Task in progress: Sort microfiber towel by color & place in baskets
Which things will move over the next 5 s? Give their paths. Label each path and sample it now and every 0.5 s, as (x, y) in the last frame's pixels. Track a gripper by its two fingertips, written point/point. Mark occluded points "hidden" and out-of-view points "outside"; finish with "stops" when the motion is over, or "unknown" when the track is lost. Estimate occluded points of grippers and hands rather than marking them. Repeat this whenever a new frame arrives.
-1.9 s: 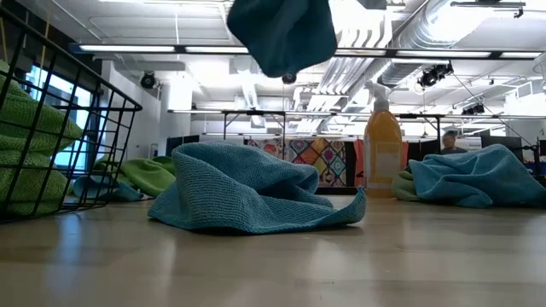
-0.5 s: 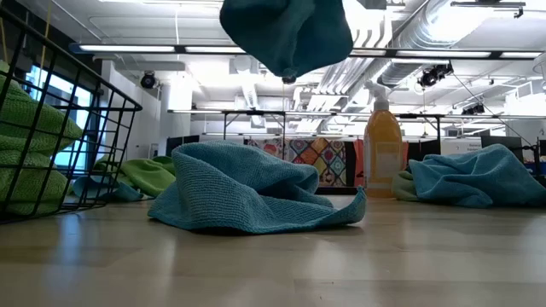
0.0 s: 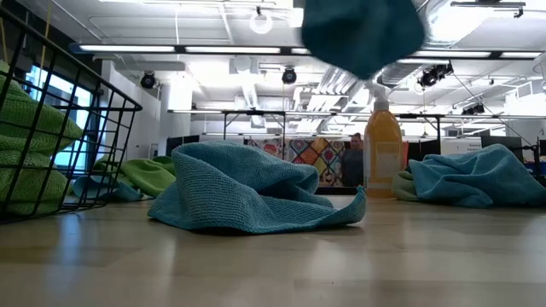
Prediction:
blue microfiber towel: (362, 21) (493, 2) hidden hidden hidden hidden hidden hidden hidden hidden hidden
robot's right gripper: outside outside outside outside outside outside outside outside outside outside outside/(351, 17)

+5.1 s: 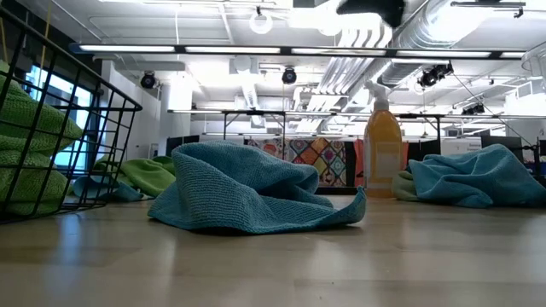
blue microfiber towel: (476, 178) (476, 178) (476, 178) (476, 178) (476, 179) (471, 173) (455, 148) (439, 124) (399, 53) (344, 10) (362, 9)
robot's right gripper: outside/(333, 11) outside outside (378, 101)/(394, 108) (454, 159)/(476, 153) (471, 186)/(495, 180) (479, 181)/(480, 180) (445, 101)/(445, 101) outside outside outside

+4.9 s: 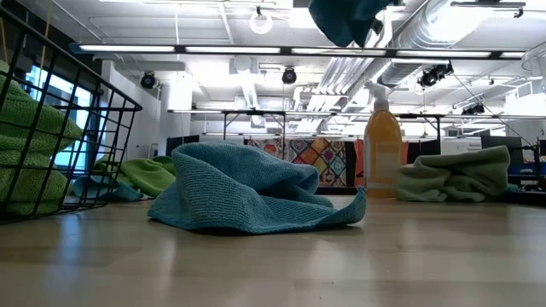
blue microfiber towel: (348, 10) (452, 2) hidden hidden hidden hidden hidden hidden hidden hidden hidden

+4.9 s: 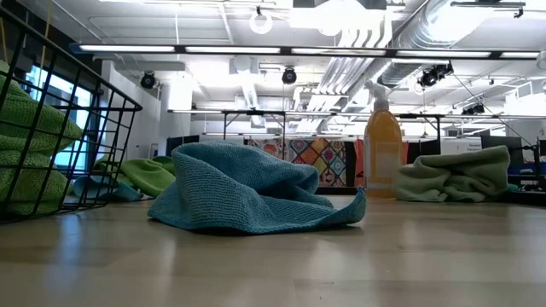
robot's left gripper: outside outside outside outside outside outside outside outside (153, 89)/(168, 85) (142, 135)/(156, 136) (142, 165)/(158, 166)
robot's right gripper: outside outside outside outside outside outside outside outside outside outside/(329, 10) outside/(329, 11)

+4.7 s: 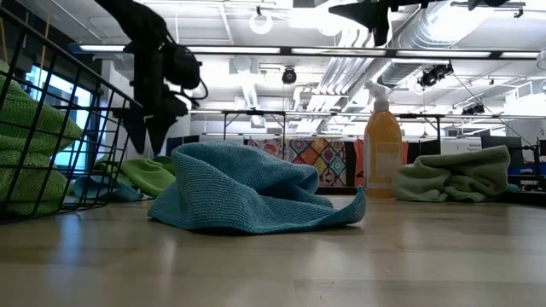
green microfiber towel: (143, 175) (143, 176) (143, 177) (155, 143) (190, 67) hidden hidden (44, 57) (36, 74) (36, 102) (33, 119)
robot's left gripper: (141, 150)/(156, 151) (141, 169)/(156, 170) (148, 168)/(149, 168) (170, 104)/(170, 104) (184, 14)/(184, 14) outside outside outside outside outside outside
robot's right gripper: outside/(329, 11) outside/(329, 11) outside/(329, 11) outside/(329, 12) outside/(329, 12) outside/(329, 14) outside/(329, 17) outside/(329, 17) outside/(330, 23) outside/(330, 24) (327, 2)/(330, 27)

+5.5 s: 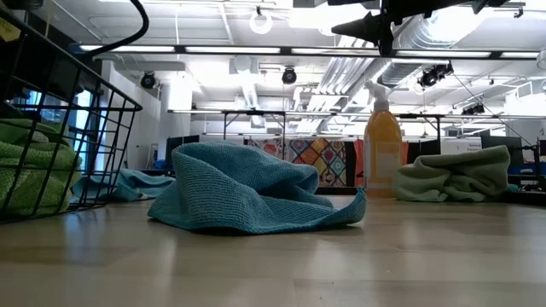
blue microfiber towel: (249, 191) (249, 191) (249, 191) (249, 191) (249, 191) (249, 191) (249, 191) (249, 191) (249, 193) (261, 196) (288, 196)
robot's left gripper: outside outside outside (10, 51)/outside outside outside outside outside outside outside outside
robot's right gripper: (327, 5)/(331, 30) (327, 6)/(331, 31) (327, 6)/(331, 31) (327, 5)/(331, 31) outside outside outside (262, 7)/(266, 39) (232, 104)/(242, 117) (242, 201)/(252, 197) (277, 217)/(277, 216)

